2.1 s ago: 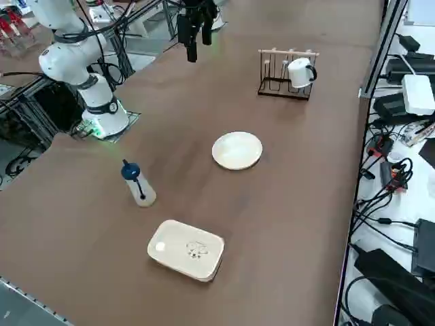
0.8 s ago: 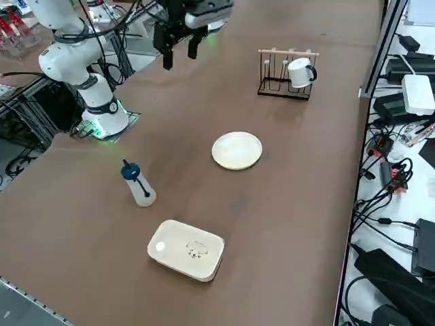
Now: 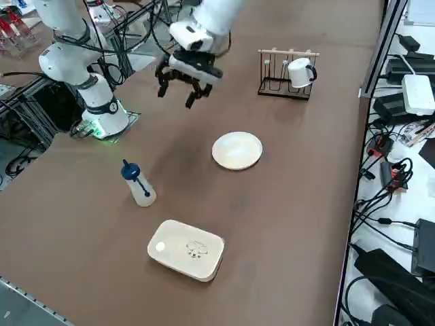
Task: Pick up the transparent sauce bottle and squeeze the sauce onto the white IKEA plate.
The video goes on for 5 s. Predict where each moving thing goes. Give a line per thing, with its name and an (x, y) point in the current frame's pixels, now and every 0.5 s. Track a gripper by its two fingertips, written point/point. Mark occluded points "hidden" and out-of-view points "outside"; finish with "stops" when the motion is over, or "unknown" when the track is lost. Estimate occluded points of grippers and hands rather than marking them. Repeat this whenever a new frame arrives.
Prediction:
transparent sauce bottle with blue cap: (139, 185) (139, 185) (139, 185) (139, 185) (139, 185) (139, 185) (138, 185) (137, 185) (138, 181) (148, 171) (186, 144)
gripper: (159, 94)/(188, 105) (159, 103)/(182, 122) (158, 123)/(172, 141) (153, 150)/(165, 166) (141, 162)/(153, 177) (134, 168)/(146, 184) (129, 173)/(141, 188) (130, 179)/(137, 188) (129, 180)/(136, 187) (135, 165)/(142, 172) (169, 135)/(178, 141)

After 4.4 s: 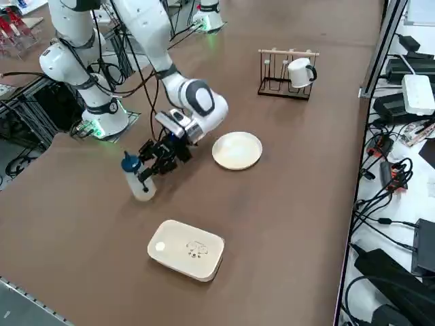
transparent sauce bottle with blue cap: (139, 178) (176, 151) (214, 124) (237, 107) (246, 100) (250, 99) (251, 105) (251, 109) (250, 112) (249, 115) (242, 119)
gripper: (131, 172)/(138, 179) (158, 142)/(166, 148) (206, 116)/(217, 121) (235, 105)/(246, 109) (239, 98)/(249, 101) (245, 104)/(255, 107) (249, 105)/(259, 107) (245, 111)/(256, 114) (248, 114)/(259, 116) (244, 121)/(255, 123) (235, 122)/(246, 124)

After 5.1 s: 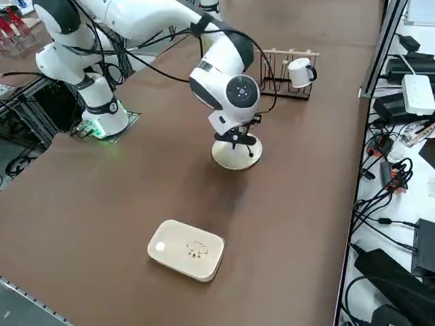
transparent sauce bottle with blue cap: (240, 120) (237, 118) (233, 115) (237, 112) (244, 110) (246, 109) (245, 109) (242, 110) (239, 112) (236, 111) (233, 110)
gripper: (232, 122)/(244, 124) (226, 119)/(237, 120) (224, 116)/(235, 117) (229, 111)/(239, 112) (238, 111)/(248, 112) (245, 112)/(255, 113) (241, 112)/(251, 112) (234, 118)/(244, 119) (235, 114)/(245, 114) (235, 116)/(246, 117) (229, 117)/(239, 118)

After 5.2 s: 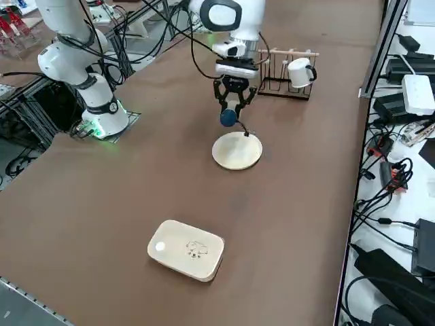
transparent sauce bottle with blue cap: (231, 110) (204, 128) (176, 147) (152, 166) (134, 182) (133, 186) stops
gripper: (224, 117)/(235, 119) (203, 121)/(214, 125) (171, 141)/(180, 147) (135, 165)/(144, 172) (125, 178)/(133, 184) (125, 181)/(132, 187) (126, 183)/(133, 189) (124, 182)/(134, 191) (121, 177)/(138, 191) stops

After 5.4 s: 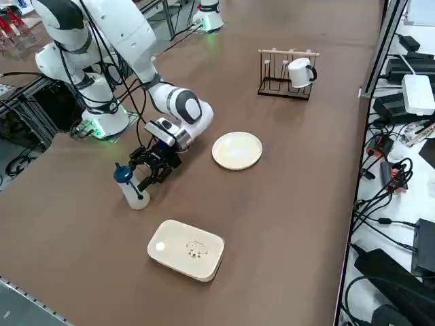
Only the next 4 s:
gripper: (123, 175)/(139, 189) (126, 171)/(142, 185) (145, 159)/(162, 172) (174, 139)/(192, 153) (192, 124)/(215, 139) (195, 114)/(220, 124) (193, 88)/(219, 89) (191, 77)/(211, 66) (204, 64)/(221, 48)

